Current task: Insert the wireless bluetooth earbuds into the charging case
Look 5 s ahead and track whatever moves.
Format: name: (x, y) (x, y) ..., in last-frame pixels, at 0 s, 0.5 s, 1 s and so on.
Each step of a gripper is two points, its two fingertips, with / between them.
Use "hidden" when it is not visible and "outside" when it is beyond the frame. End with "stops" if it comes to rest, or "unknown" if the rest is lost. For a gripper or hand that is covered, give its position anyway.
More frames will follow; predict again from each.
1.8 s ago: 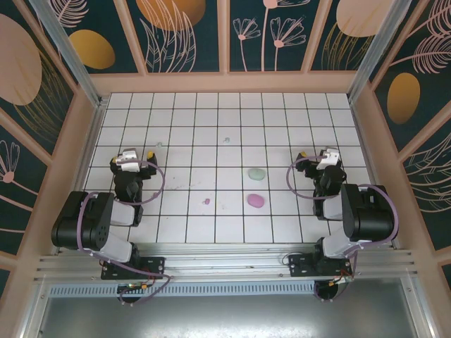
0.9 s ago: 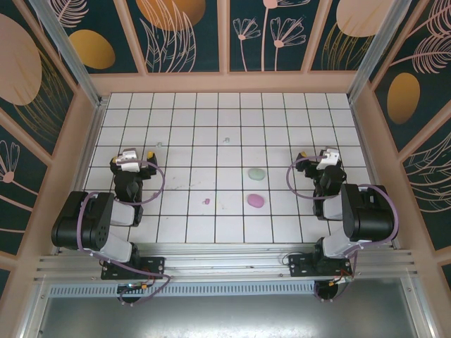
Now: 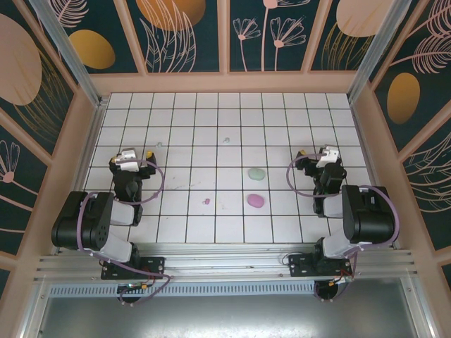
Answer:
pink charging case: (256, 201) (256, 201) (256, 201) (256, 201) (256, 201) (255, 198) (249, 190) (239, 187) (236, 188) (236, 188) (228, 185)
robot's left gripper: (122, 155)/(147, 152) (126, 135)/(151, 133) (176, 148)/(198, 152) (198, 164)/(218, 170) (196, 167)/(216, 174) (187, 163)/(209, 172) (198, 170)/(212, 188) (227, 176)/(232, 197) (231, 181)/(234, 198) (233, 188)/(234, 195) (225, 190)/(226, 197)
robot's right gripper: (304, 151)/(327, 154) (279, 144)/(299, 143) (248, 185)/(265, 174) (251, 202)/(266, 187) (253, 212)/(267, 196) (255, 207)/(260, 201) (250, 196)/(254, 189) (242, 195)/(244, 186) (240, 196)/(242, 188) (239, 197)/(241, 188) (236, 188)/(245, 167)

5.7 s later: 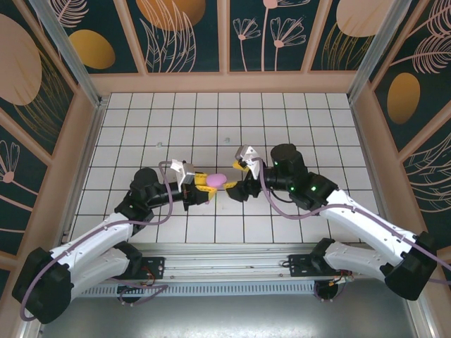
pink charging case: (216, 180) (216, 180) (214, 180) (211, 180) (210, 180) (204, 169) (183, 126) (179, 92) (180, 93) stops
robot's left gripper: (214, 181)/(216, 188) (213, 182)/(215, 189) (211, 180)/(213, 187) (208, 182)/(211, 188) (208, 185)/(211, 191) (201, 174)/(204, 179) (182, 133)/(187, 136) (177, 100)/(183, 103) (179, 100)/(185, 102) stops
robot's right gripper: (224, 186)/(233, 167) (219, 191)/(227, 172) (216, 186)/(224, 169) (217, 184)/(223, 168) (218, 173)/(226, 157) (228, 158)/(239, 151) (215, 179)/(226, 179) (178, 184)/(187, 183) (159, 188)/(164, 187) (157, 192)/(165, 191) (154, 189)/(161, 189)

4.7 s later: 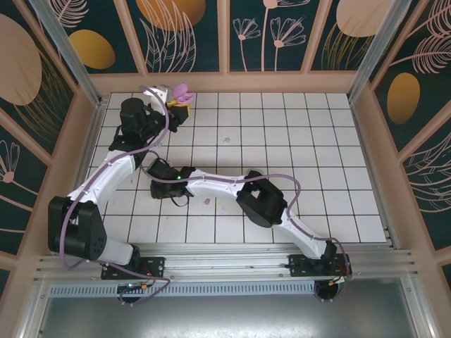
pink charging case: (183, 94) (183, 95) (183, 100) (183, 101) (184, 103) (183, 113) (184, 130) (203, 149) (227, 156) (233, 156) (233, 157)
robot's left gripper: (181, 102)/(187, 105) (181, 103)/(187, 105) (181, 107)/(187, 110) (181, 108)/(187, 111) (181, 111)/(187, 114) (180, 115)/(186, 118) (181, 135)/(186, 139) (208, 159)/(212, 164) (225, 161)/(229, 167) (230, 160)/(234, 166) (231, 161)/(235, 167)
robot's right gripper: (157, 191)/(164, 190) (152, 191)/(159, 190) (152, 195)/(160, 194) (153, 194)/(160, 194) (156, 194)/(159, 193) (176, 192)/(179, 191) (213, 177)/(216, 177) (242, 161)/(245, 162) (256, 156)/(259, 157) (246, 159)/(249, 159) (234, 160)/(237, 160)

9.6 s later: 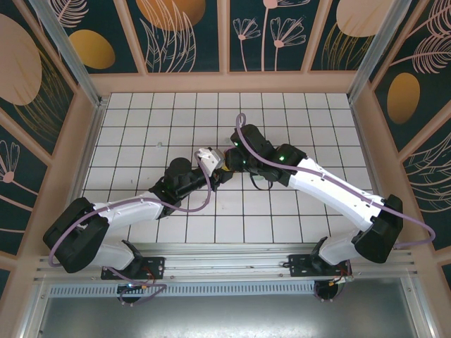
pink charging case: (233, 156) (230, 158) (216, 161) (196, 164) (189, 166) stops
pink earbud: hidden hidden (211, 167) (194, 170) (187, 172) stops
robot's left gripper: (231, 159)/(235, 165) (230, 160)/(235, 166) (216, 166)/(220, 172) (194, 167)/(199, 173) (185, 171)/(191, 176) stops
robot's right gripper: (230, 158)/(237, 158) (229, 158)/(236, 157) (239, 145)/(246, 146) (236, 171)/(241, 173) (214, 196)/(217, 197) (209, 202)/(212, 203) (205, 200)/(209, 201) stops

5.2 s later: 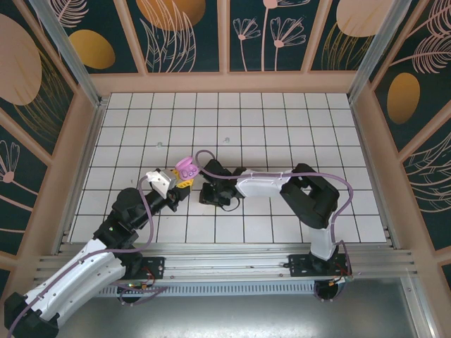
pink charging case: (187, 168) (186, 168) (188, 170) (199, 167) (208, 165) (213, 165) (218, 166) stops
pink earbud: (185, 174) (184, 174) (186, 175) (197, 173) (206, 170) (211, 171) (215, 171) stops
robot's left gripper: (185, 173)/(190, 178) (184, 173)/(190, 178) (186, 174)/(191, 179) (195, 175)/(200, 180) (206, 170)/(211, 175) (215, 170)/(219, 176) (217, 171)/(221, 177) stops
robot's right gripper: (204, 201)/(210, 202) (205, 200)/(209, 200) (214, 189)/(218, 189) (237, 168)/(241, 168) (241, 161)/(245, 160) (234, 160)/(238, 159) (228, 163)/(232, 162) (228, 166)/(232, 164) (225, 168)/(230, 166) (223, 170)/(230, 166) (222, 167)/(228, 163)

